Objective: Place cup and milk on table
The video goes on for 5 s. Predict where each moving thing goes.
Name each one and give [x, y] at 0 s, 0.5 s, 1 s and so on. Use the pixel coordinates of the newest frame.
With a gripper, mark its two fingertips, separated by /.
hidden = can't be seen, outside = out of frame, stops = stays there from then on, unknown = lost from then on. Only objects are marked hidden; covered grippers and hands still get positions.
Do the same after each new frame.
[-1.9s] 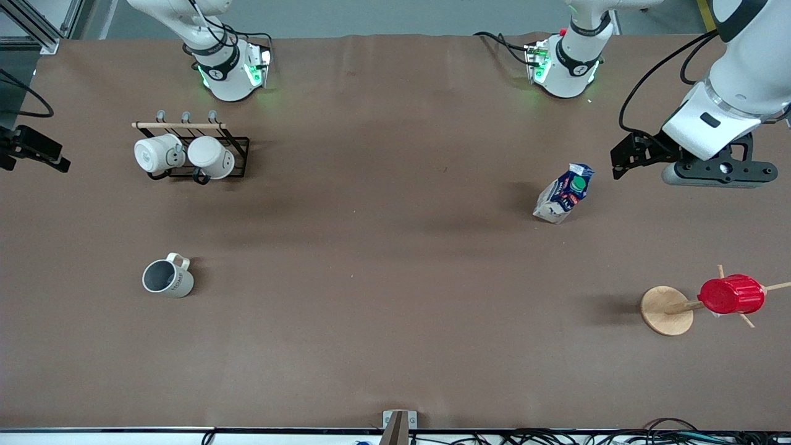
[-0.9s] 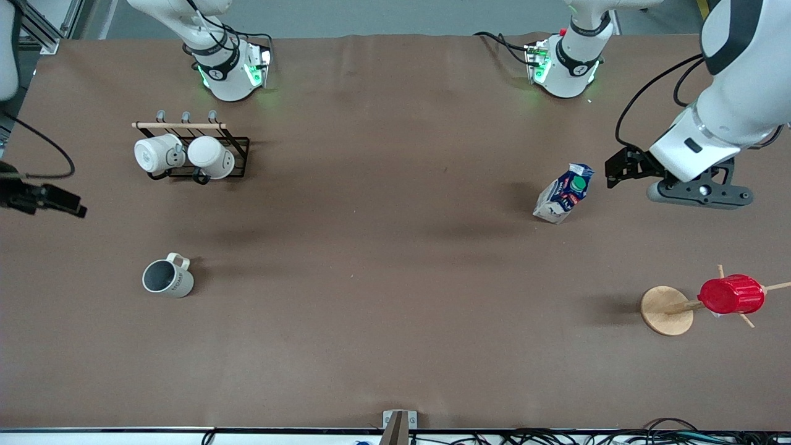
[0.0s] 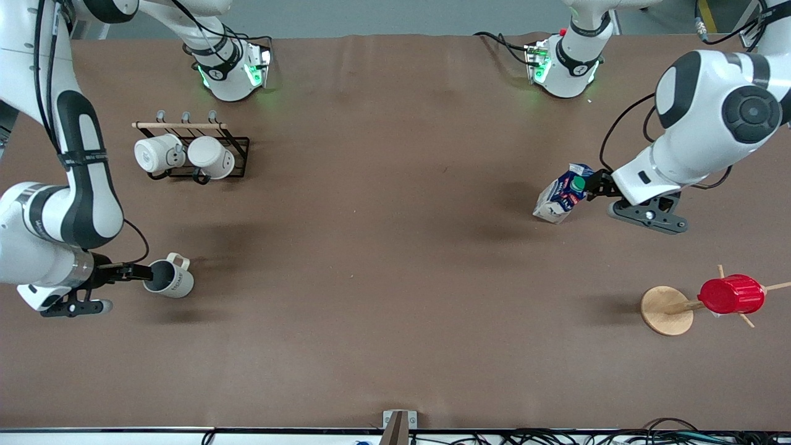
grey mug: [168, 276] [168, 276] [168, 276] [210, 271] [277, 254] [348, 231] [372, 221] [378, 216] stops
blue and white milk carton: [564, 193] [564, 193] [564, 193] [564, 193] [563, 194] [563, 199] [564, 210] [566, 222] [537, 231] [503, 239] [469, 246]
robot's left gripper: [589, 198]/[630, 210] [567, 200]/[604, 215] [553, 201]/[589, 215] [553, 190]/[586, 204] [556, 187]/[583, 198] [565, 193]/[575, 197] [570, 198]/[574, 200] [575, 210]/[578, 211] [549, 232]/[550, 232] [498, 235]/[500, 236] [466, 241]/[467, 241]
robot's right gripper: [114, 279]/[149, 276] [134, 279]/[161, 277] [151, 281]/[153, 281] [176, 282]/[177, 281] [268, 255]/[270, 255] [337, 228]/[338, 228] [361, 219]/[363, 219] [364, 216]/[365, 217] [359, 213]/[373, 215] [318, 220]/[353, 227] [170, 224]/[211, 236]

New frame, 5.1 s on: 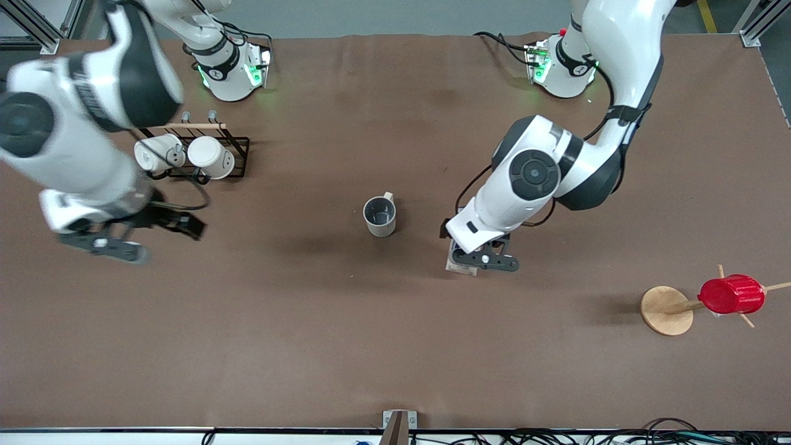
blue and white milk carton: [466, 247] hidden hidden hidden [413, 215] stops
robot's left gripper: [462, 241]/[464, 242] [432, 234]/[434, 234] [420, 224]/[421, 224] [415, 220]/[416, 221] [410, 217]/[412, 217] [405, 216]/[414, 217] [399, 222]/[434, 227] [447, 245]/[486, 246] [500, 246]/[543, 248] [542, 227]/[588, 230] [588, 208]/[638, 208]
robot's right gripper: [153, 224]/[196, 235] [24, 208]/[75, 211] outside/[50, 196] [5, 192]/[55, 192] [7, 191]/[57, 192] [9, 191]/[58, 192] [8, 191]/[58, 192] [7, 191]/[57, 193] [6, 191]/[56, 193] [8, 191]/[57, 194] [19, 192]/[67, 195]

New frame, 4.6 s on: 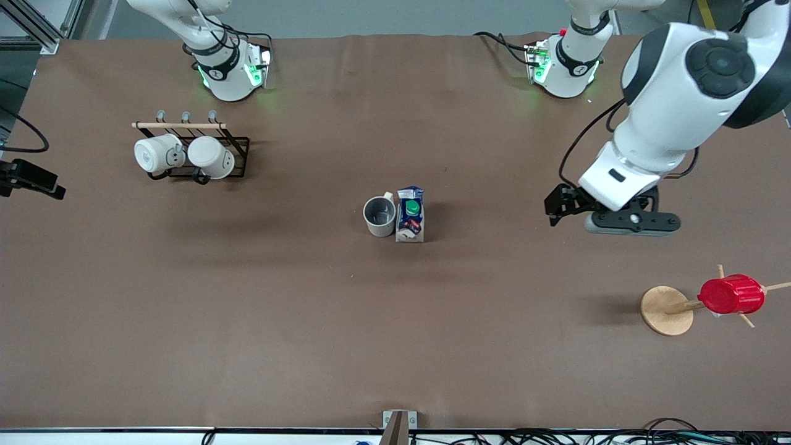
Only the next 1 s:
robot's left gripper: [552, 223]/[598, 226] [598, 200]/[649, 200] [625, 168]/[678, 167]

